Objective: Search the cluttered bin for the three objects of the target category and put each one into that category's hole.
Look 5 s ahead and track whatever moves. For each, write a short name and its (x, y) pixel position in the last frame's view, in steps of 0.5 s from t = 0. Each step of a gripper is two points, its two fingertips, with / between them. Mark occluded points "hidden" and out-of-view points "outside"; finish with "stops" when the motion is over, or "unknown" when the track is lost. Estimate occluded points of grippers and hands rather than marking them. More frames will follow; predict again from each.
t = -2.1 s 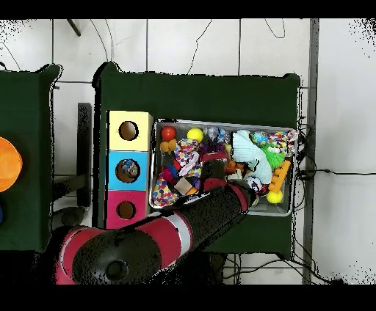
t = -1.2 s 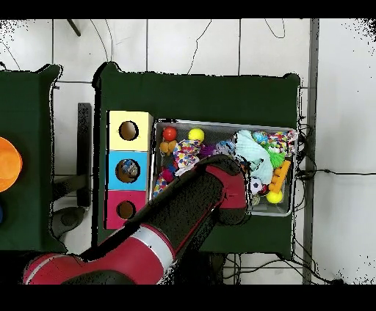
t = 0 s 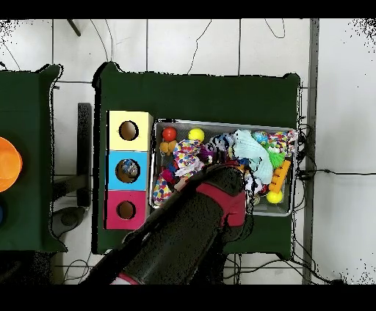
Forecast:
blue-grey plush animal: (221, 143) (221, 148) (216, 152) (209, 154) (204, 156) (196, 160) (183, 162) (170, 166) (163, 176) (157, 185) (151, 190)
gripper: (222, 152)/(223, 152) (224, 158)/(225, 158) (214, 161)/(214, 161) (208, 163)/(208, 163) (204, 165)/(205, 165) (196, 169)/(196, 169) (182, 169)/(182, 169) (169, 176)/(169, 176) (164, 186)/(164, 186) (156, 195)/(156, 195) (150, 198)/(150, 198)

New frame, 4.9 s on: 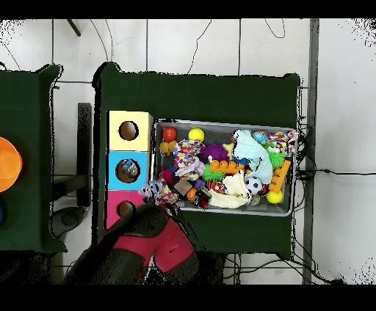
blue-grey plush animal: (152, 190) (148, 192) (145, 195) (147, 193) (149, 191) (151, 189) (152, 184) (145, 178) (140, 172) (140, 166) (141, 161)
gripper: (152, 197)/(152, 197) (149, 200)/(149, 200) (146, 203)/(146, 203) (148, 201)/(148, 201) (150, 199)/(150, 199) (152, 198)/(152, 198) (153, 193)/(153, 193) (145, 188)/(145, 188) (139, 182)/(139, 182) (144, 175)/(144, 175) (142, 169)/(142, 169)

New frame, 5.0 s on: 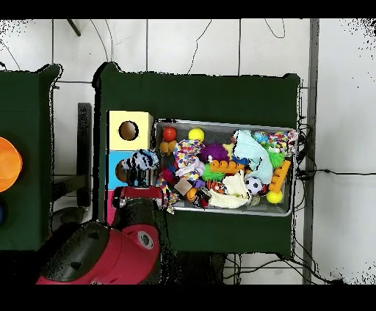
blue-grey plush animal: (141, 160) (143, 157) (145, 155) (141, 152) (133, 152) (131, 162) (130, 168) (130, 168) (128, 169) (122, 172) (118, 173)
gripper: (141, 168)/(141, 168) (141, 167)/(141, 167) (143, 163)/(143, 163) (138, 159)/(138, 159) (130, 157)/(130, 157) (129, 169)/(129, 169) (128, 175)/(128, 175) (128, 175)/(128, 175) (126, 176)/(126, 176) (120, 179)/(120, 179) (118, 180)/(118, 180)

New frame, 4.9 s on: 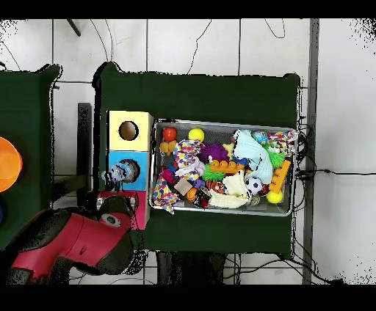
blue-grey plush animal: (118, 173) (118, 173) (118, 173) (118, 172) (122, 163) (126, 168) stops
gripper: (118, 180)/(118, 180) (118, 180)/(118, 180) (118, 180)/(118, 180) (118, 180)/(118, 180) (111, 180)/(125, 180) (111, 180)/(125, 180) (112, 180)/(126, 179) (134, 177)/(148, 177) (167, 172)/(182, 173) (199, 169)/(214, 172) (228, 170)/(242, 175)

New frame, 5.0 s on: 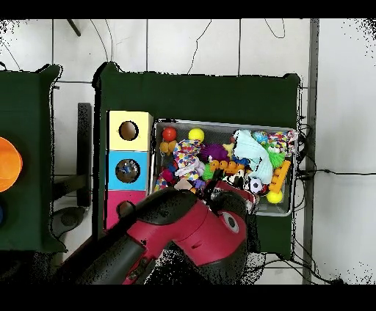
gripper: (229, 170)/(244, 175) (231, 171)/(245, 176) (242, 175)/(256, 180) (243, 175)/(256, 180) (242, 173)/(255, 177) (243, 170)/(256, 173) (249, 163)/(262, 168) (251, 156)/(263, 160) (248, 153)/(260, 155) (240, 150)/(252, 152) (235, 147)/(247, 148)

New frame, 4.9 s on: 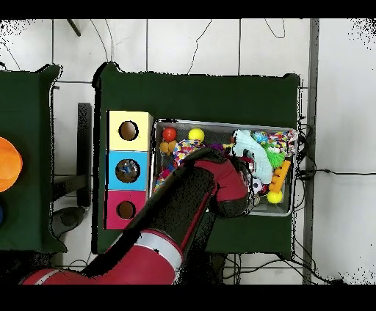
light blue cloth: (253, 155) (253, 155) (253, 155) (253, 155) (253, 155) (253, 155) (253, 155) (253, 155) (253, 155) (251, 154) (244, 155)
gripper: (234, 147)/(246, 148) (238, 148)/(250, 148) (247, 150)/(259, 150) (246, 147)/(258, 147) (245, 148)/(257, 148) (246, 147)/(258, 146) (247, 142)/(258, 141) (250, 143)/(250, 143) (250, 143)/(250, 143) (246, 140)/(246, 140) (230, 147)/(230, 147)

